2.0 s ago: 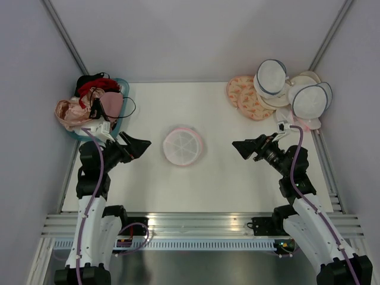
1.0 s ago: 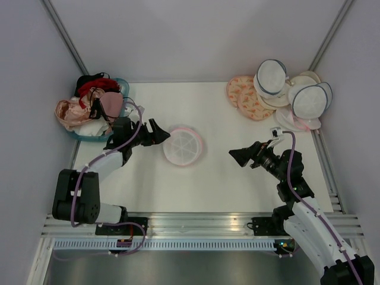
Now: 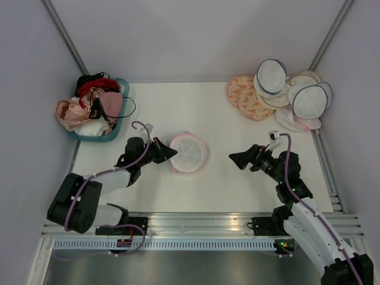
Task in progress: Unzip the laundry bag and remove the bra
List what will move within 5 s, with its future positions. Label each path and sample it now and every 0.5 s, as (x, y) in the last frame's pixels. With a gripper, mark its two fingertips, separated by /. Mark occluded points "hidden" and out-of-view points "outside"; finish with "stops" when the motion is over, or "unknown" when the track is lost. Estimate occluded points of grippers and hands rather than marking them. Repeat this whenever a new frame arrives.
robot's left gripper: (177, 152)/(177, 152) (176, 147)/(176, 147) (182, 147)/(182, 147) (181, 150)/(181, 150) (181, 150)/(181, 150) (181, 150)/(181, 150) (180, 152)/(180, 152) (181, 152)/(181, 152) (185, 155)/(185, 155) (170, 153)/(170, 153) (173, 156)/(173, 156)
robot's right gripper: (230, 155)/(241, 154) (214, 163)/(228, 158) (193, 175)/(208, 165) (182, 169)/(195, 162) (181, 174)/(193, 166) (179, 180)/(192, 172) (179, 169)/(189, 163) (187, 162)/(188, 162) (195, 166)/(196, 166) (218, 172)/(218, 172) (195, 174)/(206, 167)

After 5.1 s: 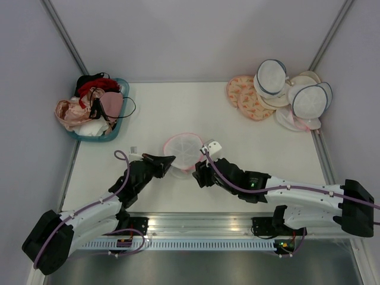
white mesh laundry bag with pink trim: (183, 156) (186, 157) (189, 158) (189, 157) (188, 157) (187, 154) (190, 141) (193, 146) (193, 146) (194, 146) (197, 150)
robot's left gripper: (174, 156)/(174, 156) (176, 157)/(176, 157) (178, 158)/(178, 158) (179, 158)/(179, 158) (175, 158)/(175, 158) (175, 148)/(175, 148) (181, 137)/(181, 137) (183, 141)/(183, 141) (183, 142)/(183, 142) (184, 142)/(184, 142) (178, 142)/(185, 133)
robot's right gripper: (193, 173)/(203, 167) (189, 172)/(196, 167) (190, 172)/(197, 167) (194, 168)/(197, 167) (204, 168)/(204, 168) (211, 168)/(211, 168) (214, 171)/(214, 171) (205, 167)/(215, 162) (200, 165)/(207, 161) (203, 162)/(203, 162) (210, 161)/(210, 161)

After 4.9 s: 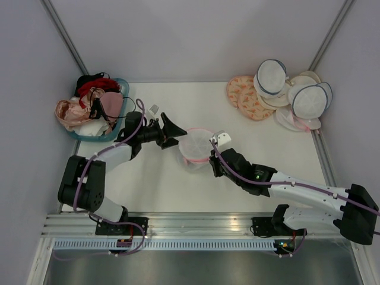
white mesh laundry bag with pink trim: (197, 150) (195, 156) (194, 164) (194, 163) (198, 160) (208, 149) (213, 155) (211, 160) (205, 159) (208, 152) (208, 153)
robot's left gripper: (180, 141)/(186, 133) (171, 172)/(177, 165) (178, 178)/(184, 169) (185, 165)/(185, 165) (188, 161)/(188, 161) (191, 144)/(202, 138) (188, 161)/(196, 154) (198, 163)/(200, 162) (193, 159)/(193, 159) (193, 146)/(193, 146) (188, 145)/(198, 138)
robot's right gripper: (210, 161)/(210, 161) (200, 178)/(200, 178) (189, 184)/(189, 184) (193, 183)/(193, 183) (221, 171)/(221, 171) (218, 165)/(218, 165) (199, 174)/(199, 174) (196, 174)/(196, 174) (204, 177)/(204, 177) (220, 171)/(220, 171) (211, 170)/(211, 170)

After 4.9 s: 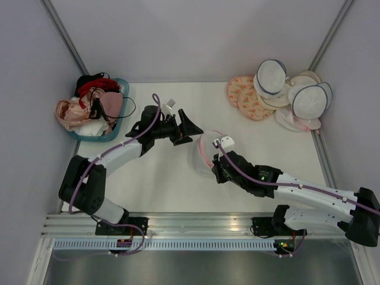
white mesh laundry bag with pink trim: (208, 153) (207, 156) (204, 156) (205, 156) (214, 157) (217, 158) (224, 153) (219, 155) (206, 157) (204, 162) (208, 168)
robot's left gripper: (193, 139)/(203, 132) (193, 164)/(203, 158) (197, 164)/(197, 164) (194, 158)/(194, 158) (179, 163)/(190, 156) (184, 168)/(195, 160) (201, 158)/(201, 158) (199, 159)/(199, 159) (186, 154)/(186, 154) (182, 164)/(182, 164) (177, 165)/(177, 165)
robot's right gripper: (213, 169)/(213, 169) (199, 172)/(199, 172) (199, 174)/(199, 174) (221, 167)/(221, 167) (233, 164)/(233, 164) (236, 169)/(236, 169) (235, 169)/(235, 169) (238, 169)/(238, 169) (228, 157)/(250, 158) (206, 153)/(227, 149) (244, 146)/(265, 151)

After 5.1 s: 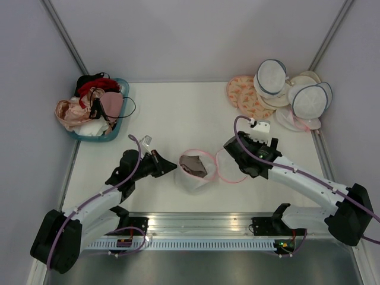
robot's left gripper: (177, 165)/(177, 165) (176, 167)/(177, 167) (167, 178)/(173, 174) (174, 174)/(177, 170) (177, 175)/(180, 172) (169, 177)/(174, 171) (172, 183)/(178, 176) (182, 182)/(182, 182) (184, 177)/(184, 177) stops
robot's right gripper: (246, 147)/(268, 151) (206, 154)/(224, 151) (199, 158)/(216, 152) (195, 160)/(211, 154) (194, 161)/(210, 155) (194, 161)/(210, 155) (194, 161)/(210, 156) (193, 162)/(209, 156) (185, 172)/(199, 164) (187, 164)/(198, 159) (188, 160)/(199, 155)

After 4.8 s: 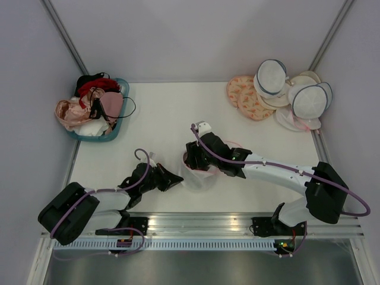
taupe bra: (197, 166) (197, 167) (202, 163) (214, 142) (204, 131) (188, 147) (187, 172) (187, 184) (182, 177) (143, 127) (93, 78)
robot's left gripper: (182, 178)/(182, 178) (182, 178)/(182, 178) (182, 178)/(182, 178) (182, 180)/(182, 180) (179, 172)/(185, 169) (162, 155)/(172, 163) (165, 155)/(175, 171) (185, 178)/(182, 193) (184, 178)/(184, 178) (147, 108)/(147, 108) (86, 60)/(87, 60)
robot's right gripper: (187, 160)/(199, 154) (185, 165)/(191, 162) (197, 160)/(197, 160) (215, 133)/(215, 133) (207, 119)/(207, 119) (188, 138)/(188, 138) (182, 170)/(182, 170) (181, 175)/(181, 175) (180, 170)/(183, 159) (203, 145)/(218, 133) (203, 160)/(219, 149)

